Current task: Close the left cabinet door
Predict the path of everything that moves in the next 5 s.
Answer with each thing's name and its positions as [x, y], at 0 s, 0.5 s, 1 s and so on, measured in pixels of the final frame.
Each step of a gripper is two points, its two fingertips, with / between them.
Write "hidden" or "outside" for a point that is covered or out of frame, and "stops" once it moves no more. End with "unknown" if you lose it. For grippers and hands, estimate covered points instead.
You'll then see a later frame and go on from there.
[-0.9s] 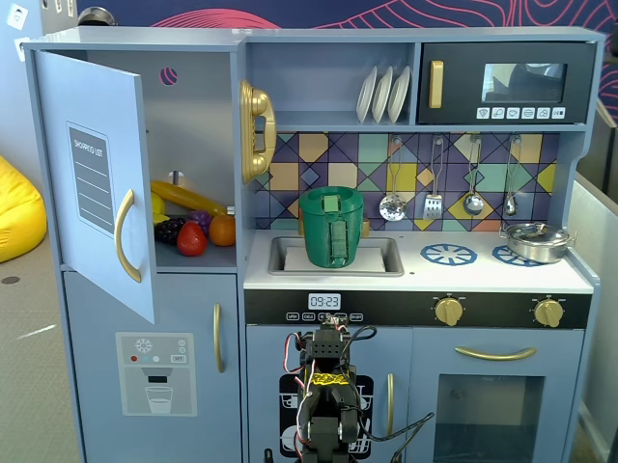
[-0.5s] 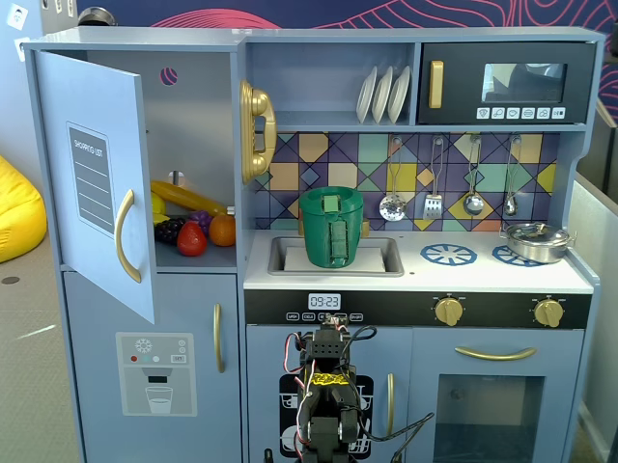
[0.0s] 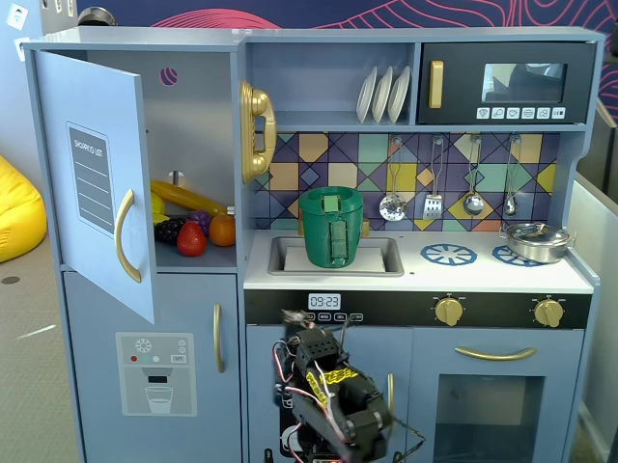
blue cabinet door with shopping list: [97, 177] [97, 177] [97, 177] [97, 177] [115, 171] [132, 165] [139, 161] stops
gripper: [308, 420]/[308, 420] [209, 360]/[209, 360] [152, 329]/[152, 329] [125, 289]/[125, 289] [133, 282]/[133, 282] [170, 259]/[170, 259] [203, 244]/[203, 244] [213, 240]/[213, 240] [217, 234]/[217, 234] [240, 276]/[240, 276] [310, 337]/[310, 337]

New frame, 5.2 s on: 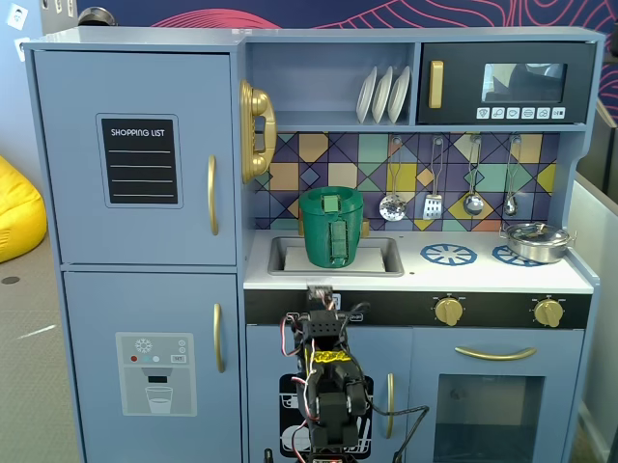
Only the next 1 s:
gripper: [329, 376]/[329, 376] [338, 425]/[338, 425] [341, 425]/[341, 425]

